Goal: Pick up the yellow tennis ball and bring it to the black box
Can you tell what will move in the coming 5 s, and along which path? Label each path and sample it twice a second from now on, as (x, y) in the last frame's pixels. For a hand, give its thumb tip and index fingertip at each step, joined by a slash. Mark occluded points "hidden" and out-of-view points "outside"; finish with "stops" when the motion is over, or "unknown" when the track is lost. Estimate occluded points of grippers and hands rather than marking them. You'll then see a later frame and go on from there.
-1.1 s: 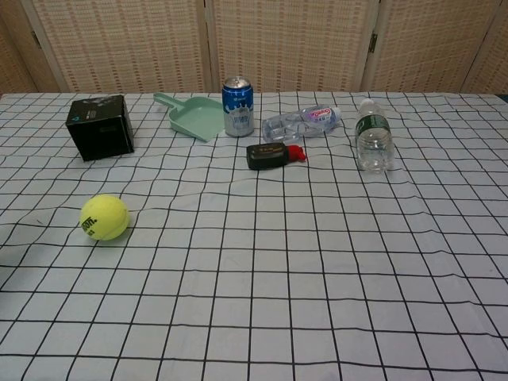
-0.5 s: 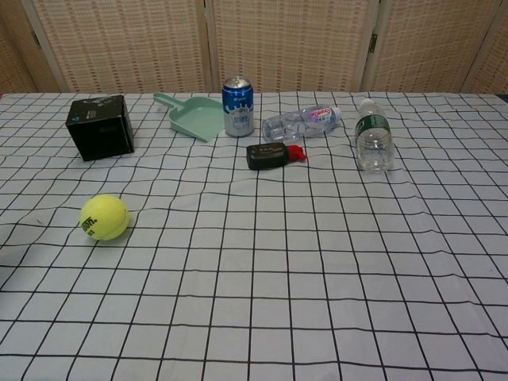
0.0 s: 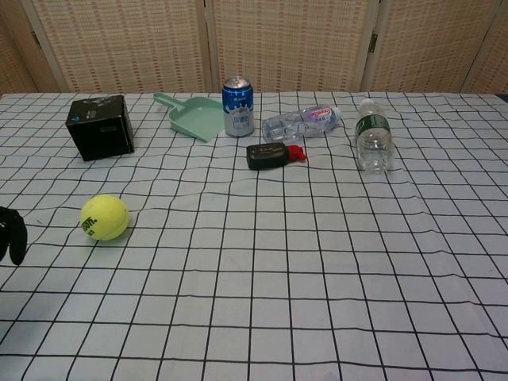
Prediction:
yellow tennis ball: (105, 217) (105, 217) (105, 217) (107, 215) (114, 208) (118, 195) (119, 183) (122, 174) (128, 164) (132, 159) (131, 152)
black and silver robot hand: (0, 284)/(17, 263) (46, 286)/(83, 268) (87, 282)/(122, 261) (98, 273)/(126, 254) (104, 264)/(128, 250) (112, 245)/(134, 234) (118, 231)/(138, 221) (126, 217)/(144, 209) (132, 202)/(149, 195) (137, 193)/(152, 185) (139, 180)/(152, 169)

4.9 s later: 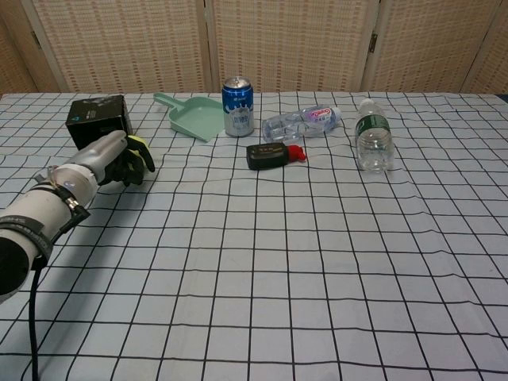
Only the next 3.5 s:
yellow tennis ball: (132, 153) (127, 149) (121, 145) (121, 143) (117, 136) hidden (102, 130) (101, 130)
black and silver robot hand: (139, 181)/(152, 171) (141, 177)/(152, 164) (125, 179)/(141, 167) (129, 175)/(145, 155) (124, 169)/(131, 155) (129, 158)/(136, 135) (124, 156)/(131, 132) (90, 131)/(116, 95)

